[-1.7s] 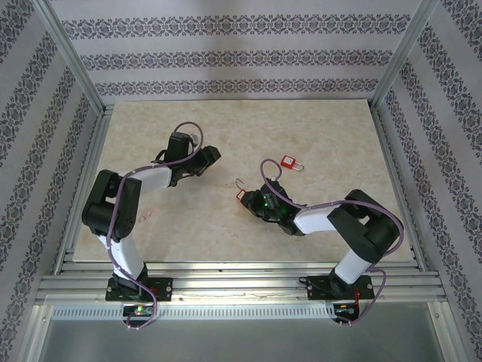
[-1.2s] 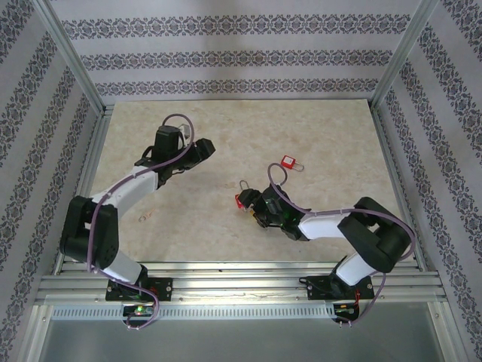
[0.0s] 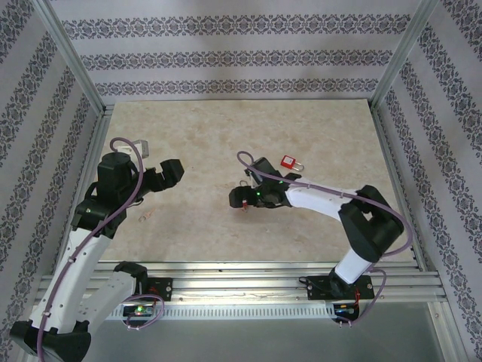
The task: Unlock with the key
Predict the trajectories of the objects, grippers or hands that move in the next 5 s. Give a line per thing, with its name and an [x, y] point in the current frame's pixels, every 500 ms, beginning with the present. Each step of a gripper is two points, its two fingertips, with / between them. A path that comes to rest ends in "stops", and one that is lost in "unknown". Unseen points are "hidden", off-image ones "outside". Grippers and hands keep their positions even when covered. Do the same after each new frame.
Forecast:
small metal keys on a ring: [145, 216] [145, 216] [145, 216] [145, 216] [145, 216] [145, 216] [145, 217] [147, 216] [156, 207] [180, 187] [207, 179]
robot's left gripper: [155, 169]/[180, 164] [153, 171]/[178, 167] [150, 175]/[175, 168] [152, 180]/[177, 174] [130, 212]/[151, 196] [136, 231]/[149, 217] [140, 224]/[148, 214] [145, 217]/[146, 216] [153, 201]/[153, 201] [178, 187]/[178, 187] [206, 178]/[206, 178]
robot's right gripper: [234, 201]/[255, 201] [224, 204]/[245, 204] [228, 196]/[251, 196] [286, 172]/[308, 180] [270, 178]/[293, 182] [266, 176]/[287, 179] [264, 179]/[285, 182] [262, 179]/[283, 182] [238, 191]/[259, 191] [223, 183]/[240, 190] [214, 178]/[223, 195]

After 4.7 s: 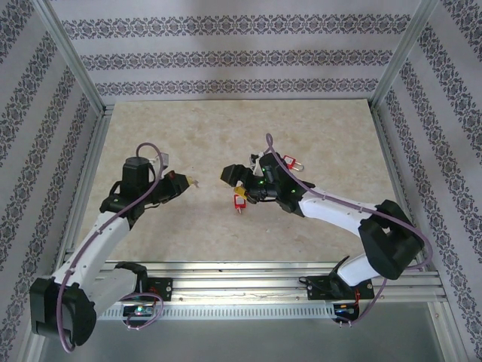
small metal keys on a ring: [195, 183] [215, 176] [215, 179] [218, 179] [224, 179] [225, 182] [228, 182] [224, 185] [223, 187] [223, 188] [228, 183]
robot's left gripper: [190, 182]/[190, 182] [209, 175]/[209, 175] [211, 176]/[211, 176] [215, 180]/[215, 180] [219, 178]/[219, 178] [220, 181]/[220, 181] [225, 185]/[225, 185] [223, 189]/[223, 189] [221, 192]/[221, 192] [216, 196]/[217, 197] [214, 191]/[223, 185]
robot's right gripper: [220, 177]/[234, 190] [213, 174]/[220, 193] [211, 173]/[216, 193] [225, 175]/[230, 193] [233, 177]/[240, 192] [221, 172]/[222, 192] [219, 166]/[217, 186] [224, 167]/[222, 183] [224, 174]/[224, 179] [224, 178]/[224, 178] [231, 167]/[231, 167]

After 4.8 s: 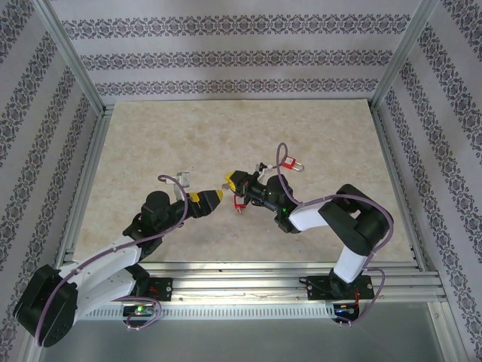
small metal keys on a ring: [225, 186] [232, 178] [234, 175] [235, 175] [235, 176] [234, 177] [237, 180] [242, 185] [247, 181] stops
robot's left gripper: [208, 193]/[221, 193] [222, 181]/[227, 173] [230, 180]/[233, 172] [234, 177]/[235, 173] [234, 174]/[234, 174] [232, 178]/[232, 177] [238, 186]/[239, 187] [241, 193]/[241, 194] [245, 183]/[246, 183] stops
robot's right gripper: [226, 175]/[226, 175] [233, 164]/[233, 164] [233, 163]/[233, 163] [232, 164]/[232, 164] [231, 164]/[231, 164] [231, 167]/[231, 167] [271, 145]/[285, 155] [274, 170]/[293, 173] [247, 186]/[255, 193] [259, 167]/[263, 176] [253, 170]/[257, 180]

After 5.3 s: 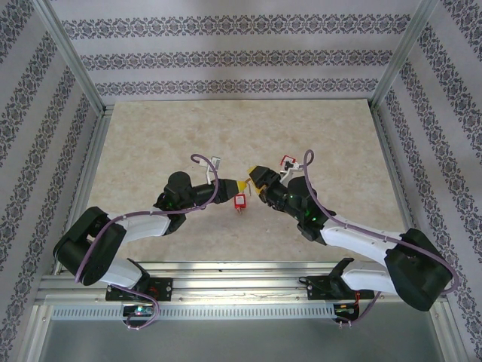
small metal keys on a ring: [247, 181] [246, 180] [243, 182] [242, 183] [241, 183] [238, 180] [231, 179] [225, 177] stops
robot's left gripper: [245, 184]/[245, 184] [244, 184]/[245, 184] [242, 186]/[244, 186] [240, 189]/[243, 189] [241, 188]/[241, 188] [234, 187]/[234, 187] [228, 186]/[228, 186] [222, 183]/[222, 183] stops
robot's right gripper: [249, 170]/[251, 178] [244, 172]/[245, 175] [244, 172]/[244, 172] [244, 173]/[244, 173] [244, 172]/[244, 172] [272, 156]/[283, 168] [282, 182]/[298, 175] [282, 169]/[293, 156] [286, 170]/[295, 157] [290, 169]/[294, 163] [288, 174]/[291, 169]

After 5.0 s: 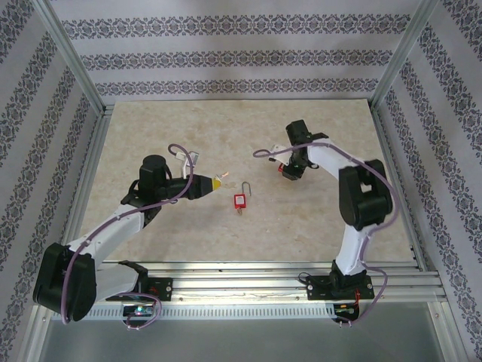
small metal keys on a ring: [222, 176] [229, 184] [236, 191] [240, 196] [243, 197] hidden hidden hidden hidden hidden hidden
robot's left gripper: [219, 183]/[219, 183] [230, 192]/[230, 192] [235, 199]/[235, 199] [237, 201]/[237, 201] [241, 202]/[241, 202] [243, 204]/[243, 204] [242, 208]/[242, 208] [241, 209]/[241, 209] [246, 212]/[246, 212] stops
robot's right gripper: [288, 174]/[291, 169] [270, 185]/[270, 178] [267, 192]/[266, 184] [265, 195]/[264, 188] [264, 197]/[263, 189] [265, 199]/[264, 191] [265, 202]/[264, 194] [264, 204]/[263, 196] [268, 205]/[266, 198] [267, 207]/[266, 200] [266, 210]/[264, 202]

